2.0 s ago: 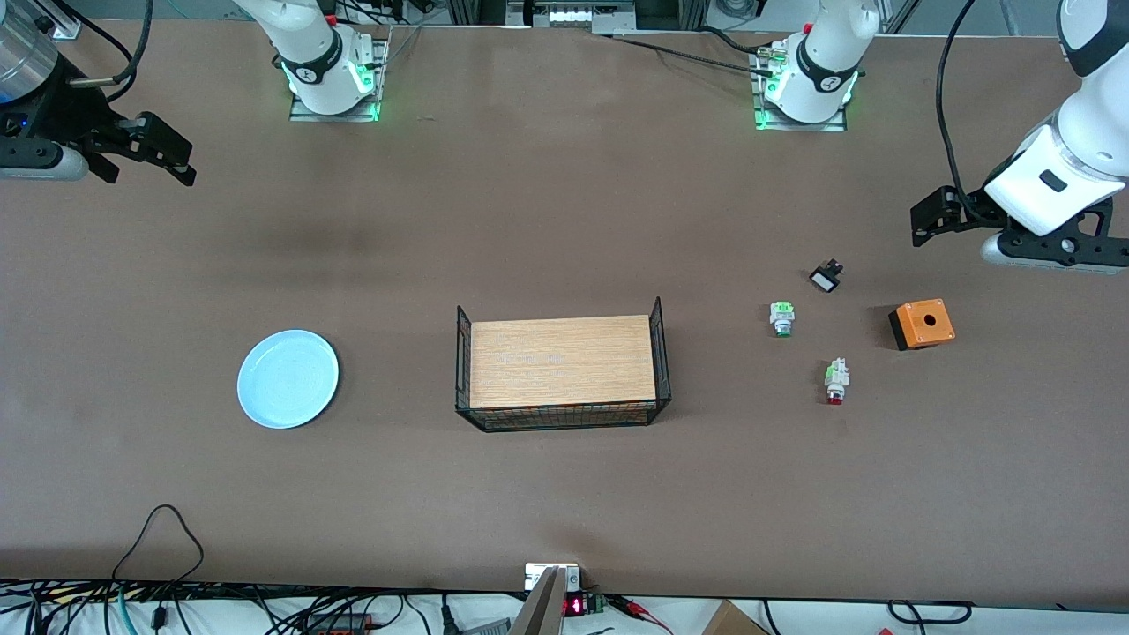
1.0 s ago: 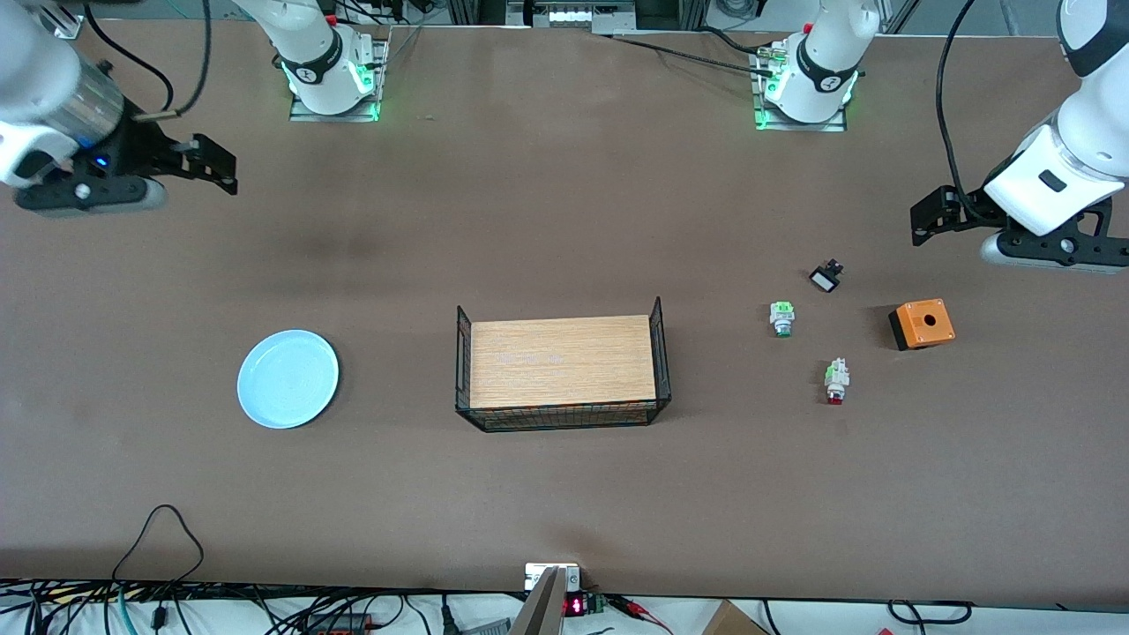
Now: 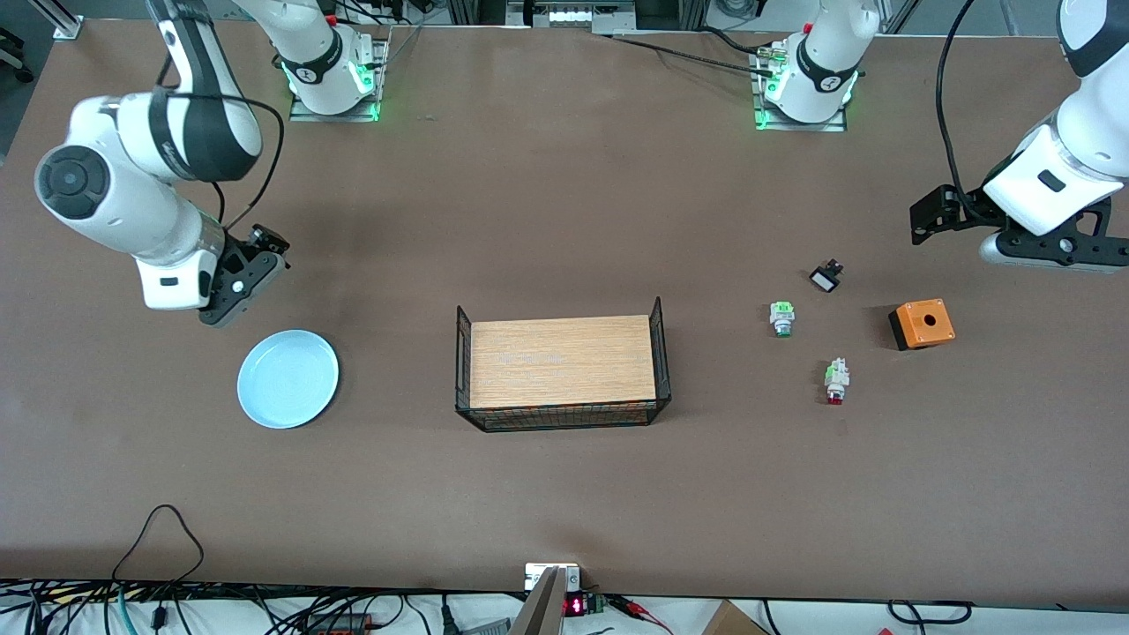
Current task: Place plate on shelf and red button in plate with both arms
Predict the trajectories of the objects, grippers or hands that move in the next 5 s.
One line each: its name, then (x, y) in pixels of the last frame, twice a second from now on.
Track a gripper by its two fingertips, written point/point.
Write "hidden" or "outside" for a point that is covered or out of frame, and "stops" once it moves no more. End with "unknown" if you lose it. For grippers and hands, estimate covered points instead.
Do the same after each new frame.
light blue plate: (288, 379) (288, 379) (288, 379) (287, 381) (286, 383) (286, 385) (282, 390) (271, 400) (257, 410) (247, 414) (247, 411)
robot's right gripper: (241, 306)/(281, 267) (261, 333)/(289, 291) (277, 350)/(302, 309) (285, 357)/(307, 320) (293, 354)/(306, 330) (298, 348)/(303, 338) (299, 345)/(299, 345) (289, 354)/(289, 353) (267, 360)/(268, 359) (258, 360)/(259, 359) (252, 353)/(253, 352)

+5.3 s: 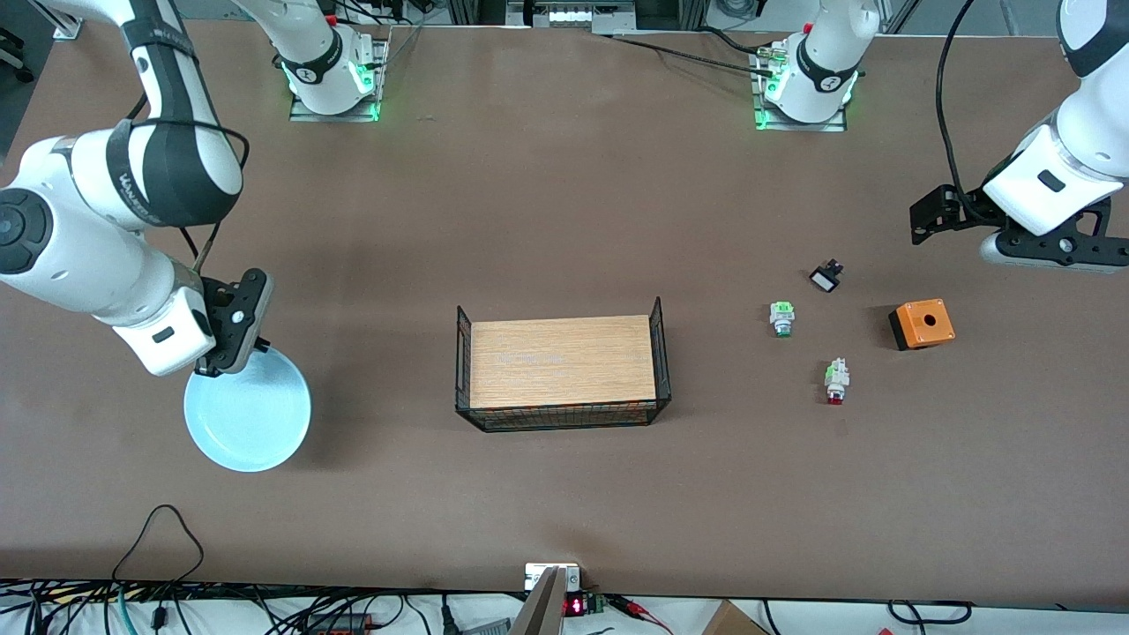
light blue plate: (247, 409) (315, 367) (383, 326) (444, 291) (499, 277) (535, 302) (545, 332) stops
robot's right gripper: (260, 347)/(261, 346) (305, 321)/(305, 320) (390, 266)/(391, 264) (463, 223)/(463, 222) (522, 211)/(523, 209) (550, 258)/(551, 257) (561, 283)/(562, 282) (562, 287)/(563, 286) (565, 291)/(574, 272) (533, 267)/(560, 226) (406, 259)/(457, 219)

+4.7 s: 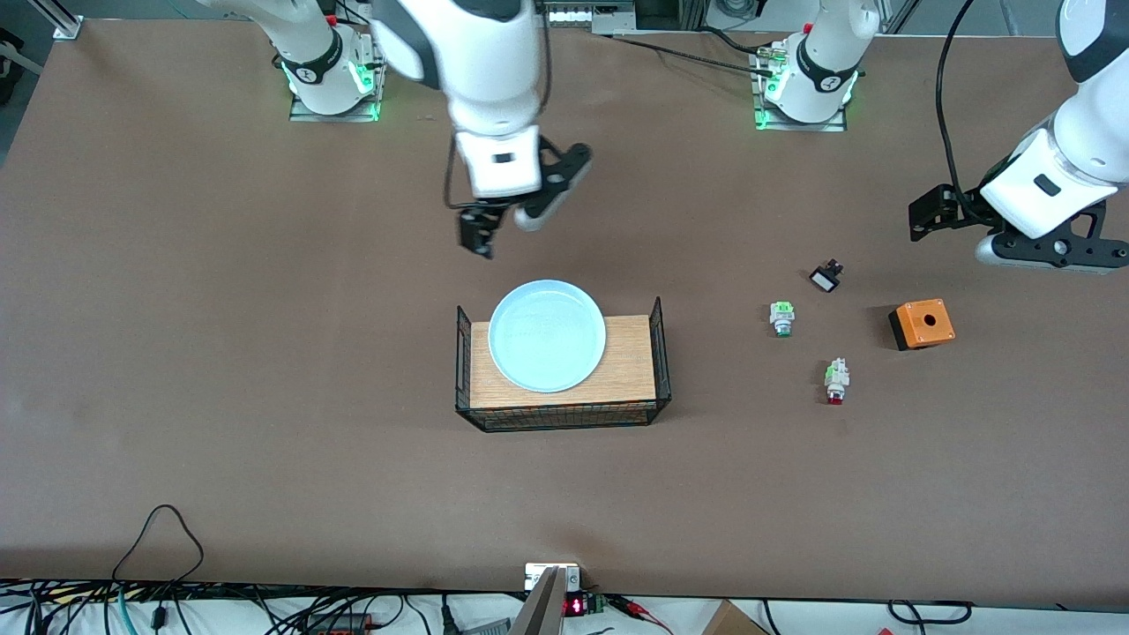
red button: (836, 381) (836, 381) (836, 381) hidden hidden hidden hidden (778, 339) (665, 331) (579, 364) (571, 363)
robot's left gripper: (914, 235)/(985, 241) (892, 250)/(958, 257) (819, 304)/(875, 315) (817, 354)/(870, 366) (811, 373)/(858, 384) (823, 372)/(844, 378) (833, 374)/(851, 380) (796, 330)/(815, 339) (651, 308)/(671, 317) (566, 348)/(584, 354) (552, 342)/(570, 348)
robot's right gripper: (485, 255)/(522, 214) (338, 273)/(398, 237) (247, 268)/(314, 240) (191, 261)/(263, 245) (135, 234)/(210, 231) (106, 217)/(177, 220) (114, 199)/(186, 203) (111, 193)/(182, 198) stops

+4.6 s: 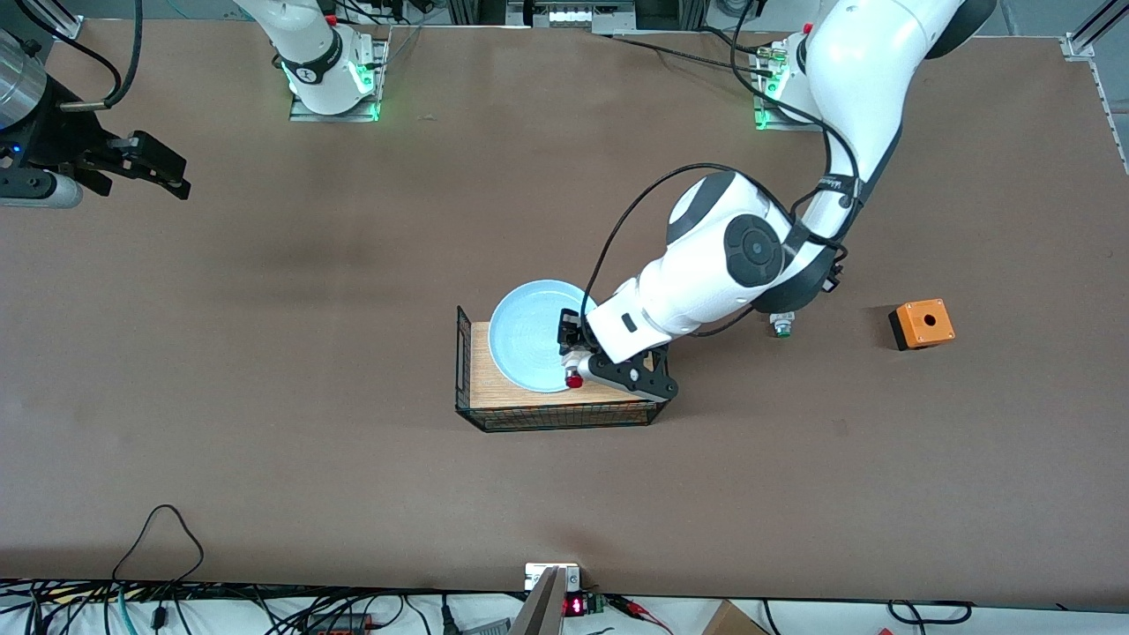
robot's left gripper: (563, 348)/(581, 354) (551, 341)/(569, 347) (551, 342)/(574, 349) (553, 321)/(603, 338) (629, 269)/(686, 286) (758, 260)/(821, 275) (862, 257)/(932, 272) (951, 239)/(1022, 250) (942, 234)/(1013, 248) stops

